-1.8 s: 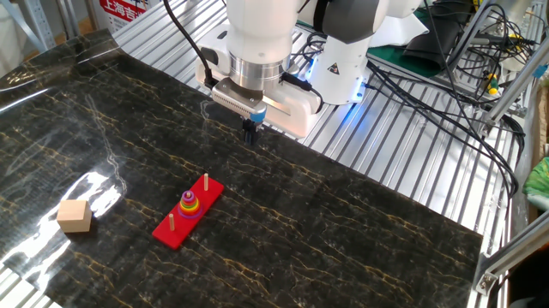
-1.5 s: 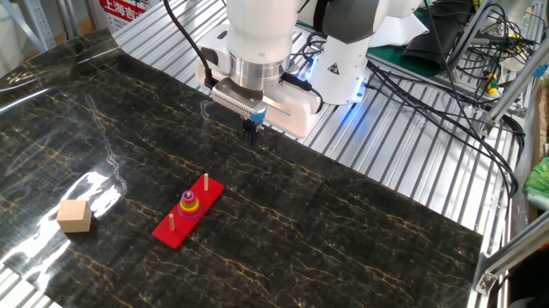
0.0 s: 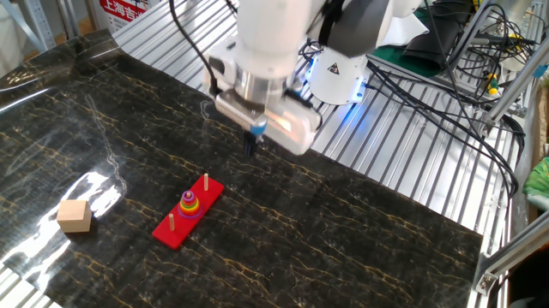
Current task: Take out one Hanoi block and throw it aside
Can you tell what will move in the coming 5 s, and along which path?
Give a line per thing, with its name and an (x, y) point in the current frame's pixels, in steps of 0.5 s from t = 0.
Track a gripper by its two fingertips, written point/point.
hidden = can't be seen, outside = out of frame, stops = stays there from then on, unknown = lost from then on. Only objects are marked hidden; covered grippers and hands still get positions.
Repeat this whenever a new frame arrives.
gripper: (250, 150)/(250, 150) (236, 162)/(236, 162) (229, 170)/(229, 170) (227, 173)/(227, 173) (220, 174)/(220, 174) (222, 178)/(222, 178) (228, 182)/(228, 182) (228, 182)/(228, 182) (223, 186)/(223, 186) (211, 193)/(211, 193) (203, 194)/(203, 194)

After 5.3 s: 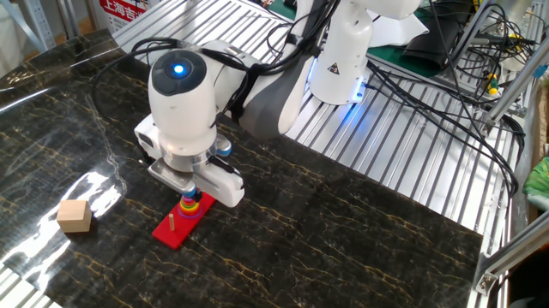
gripper: (197, 198)/(197, 198) (187, 196)/(187, 196) (188, 199)/(188, 199) (188, 199)/(188, 199) (188, 198)/(188, 198) (187, 198)/(187, 198) (185, 197)/(185, 197) (185, 197)/(185, 197) (185, 197)/(185, 197) (169, 189)/(202, 207) (172, 192)/(204, 209)

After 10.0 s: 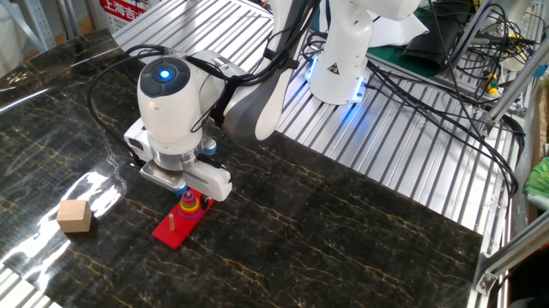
gripper: (171, 190)/(204, 206) (171, 190)/(204, 206) (171, 190)/(204, 206) (171, 190)/(204, 206) (171, 190)/(204, 206) (184, 197)/(190, 200) stops

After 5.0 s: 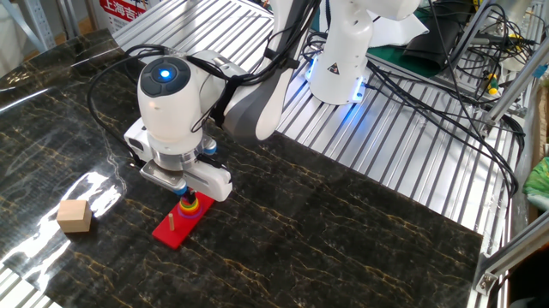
small purple Hanoi ring: (188, 197) (188, 196) (188, 192) (185, 182) (183, 173) (175, 166) (169, 171) (163, 177) stops
gripper: (184, 197)/(190, 200) (184, 197)/(190, 200) (184, 191)/(190, 194) (183, 179)/(189, 182) (183, 174)/(189, 177) (175, 166)/(181, 169) (167, 171)/(173, 174) (162, 176)/(168, 179) (161, 178)/(168, 181) stops

